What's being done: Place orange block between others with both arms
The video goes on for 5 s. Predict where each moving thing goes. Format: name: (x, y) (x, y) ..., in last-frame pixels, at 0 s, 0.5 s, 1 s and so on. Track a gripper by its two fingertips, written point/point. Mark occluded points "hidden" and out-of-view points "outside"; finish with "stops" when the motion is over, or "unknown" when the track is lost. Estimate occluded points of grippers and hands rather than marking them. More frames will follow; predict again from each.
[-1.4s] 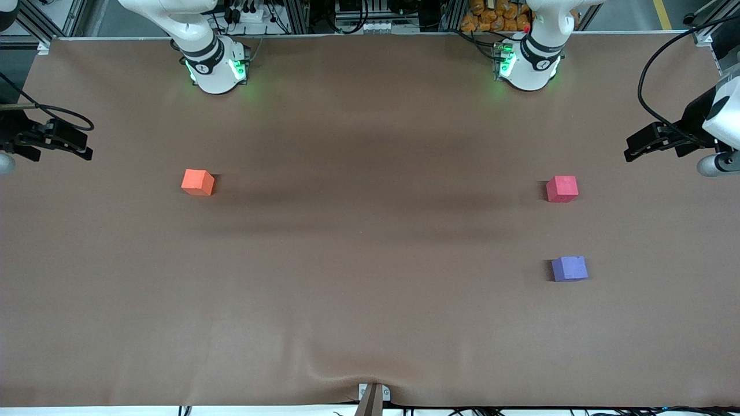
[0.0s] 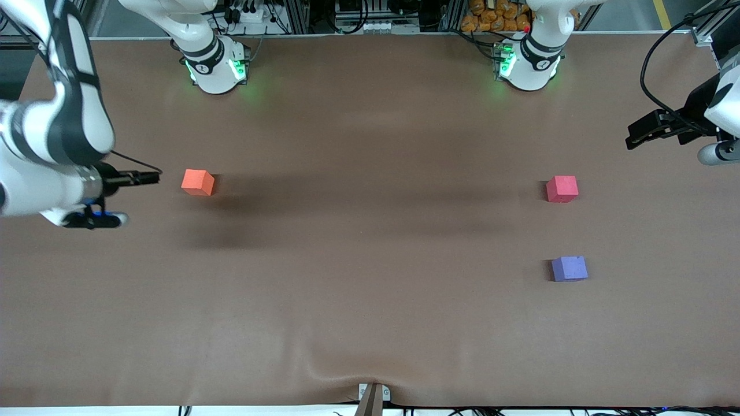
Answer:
robot's right gripper: (122, 176)/(157, 176) (150, 186)/(180, 186) (170, 182)/(198, 182) (182, 180)/(210, 180) stops

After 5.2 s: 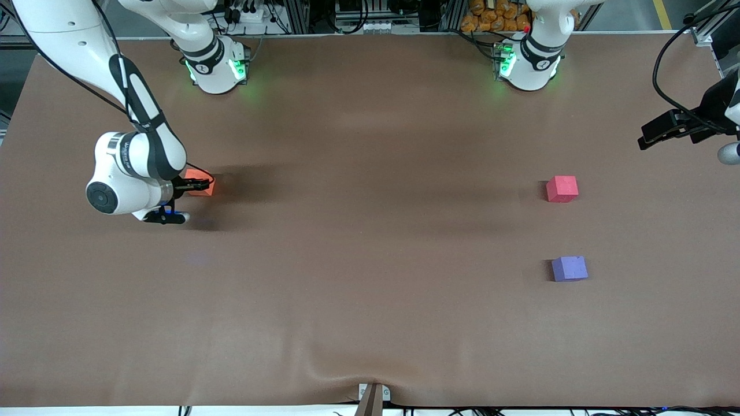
orange block: (198, 183) (200, 192) (211, 203) (266, 219) (321, 235) (355, 221) stops
robot's left gripper: (642, 146)/(689, 139) (641, 146)/(689, 139) (641, 146)/(688, 139) (641, 146)/(688, 139) (640, 146)/(688, 139) (639, 146)/(686, 139) (638, 146)/(686, 140) (638, 146)/(686, 140) (634, 148)/(681, 142) (604, 160)/(650, 158) (498, 192)/(538, 189)
robot's right gripper: (187, 181)/(207, 181) (186, 182)/(202, 182) (197, 204)/(215, 201) (259, 224)/(276, 218) (311, 234)/(328, 228) (343, 217)/(360, 212) (343, 218)/(363, 211) (336, 225)/(367, 215) (249, 237)/(285, 225) (140, 217)/(180, 209) (84, 156)/(126, 151)

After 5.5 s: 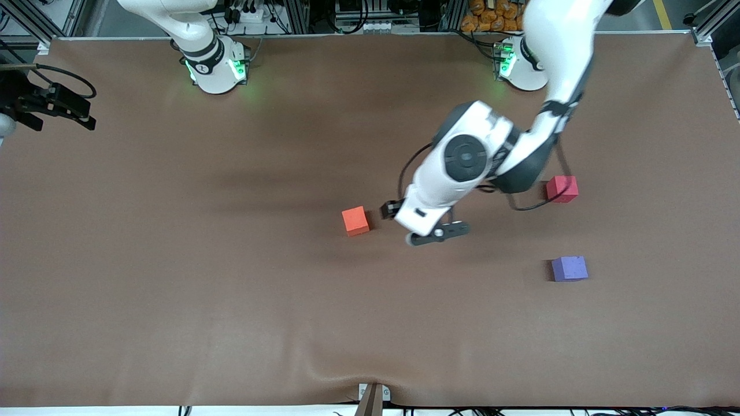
orange block: (355, 221) (355, 221) (355, 221) (355, 221) (355, 221) (357, 224) (360, 227) (364, 231) (416, 242) (470, 243) (523, 240)
robot's left gripper: (392, 215)/(427, 208) (357, 223)/(388, 216) (348, 224)/(377, 217) (345, 226)/(373, 219) (342, 228)/(370, 220) (338, 223)/(366, 216) (344, 224)/(364, 218) (355, 233)/(373, 227) (404, 245)/(425, 239) (457, 245)/(478, 239) (509, 240)/(531, 237)
robot's right gripper: (44, 127)/(92, 126) (36, 130)/(85, 131) (35, 133)/(84, 134) (44, 152)/(91, 152) (51, 159)/(98, 160) (46, 148)/(93, 149) (43, 148)/(90, 149) stops

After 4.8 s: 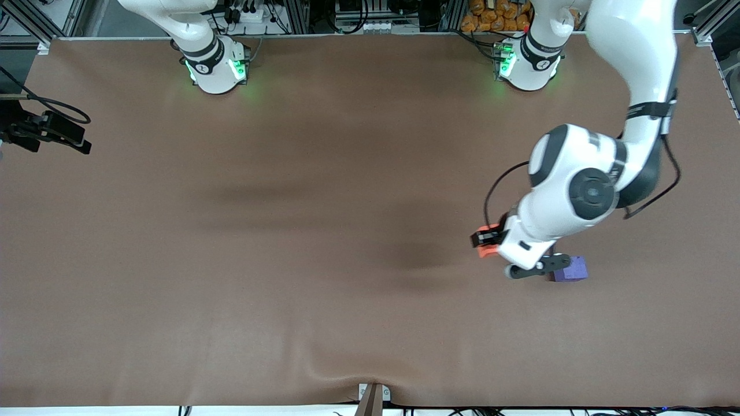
orange block: (495, 242) (553, 239) (586, 236) (581, 235) (572, 235) (568, 233) stops
robot's left gripper: (479, 243)/(501, 238) (541, 238)/(563, 237) (576, 237)/(596, 238) (571, 234)/(589, 236) (562, 234)/(580, 236) (558, 233)/(576, 235) (556, 232)/(574, 234) (555, 232)/(572, 233) (551, 231)/(579, 234) (565, 230)/(595, 231) (591, 204)/(626, 201)

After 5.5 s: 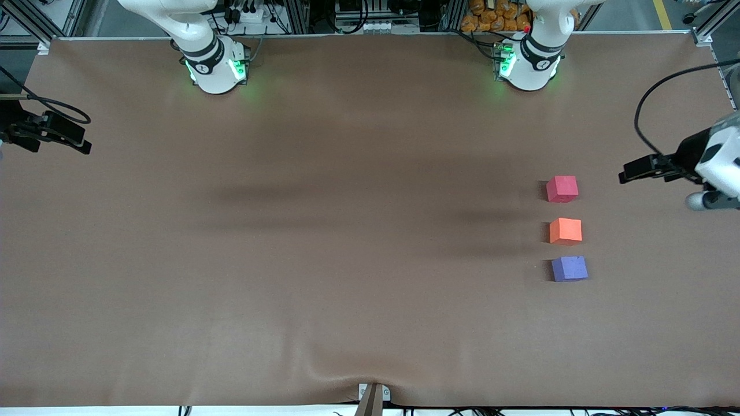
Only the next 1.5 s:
robot's left gripper: (622, 180)/(663, 177) (639, 156)/(685, 154) (609, 143)/(656, 145) (592, 141)/(639, 140)

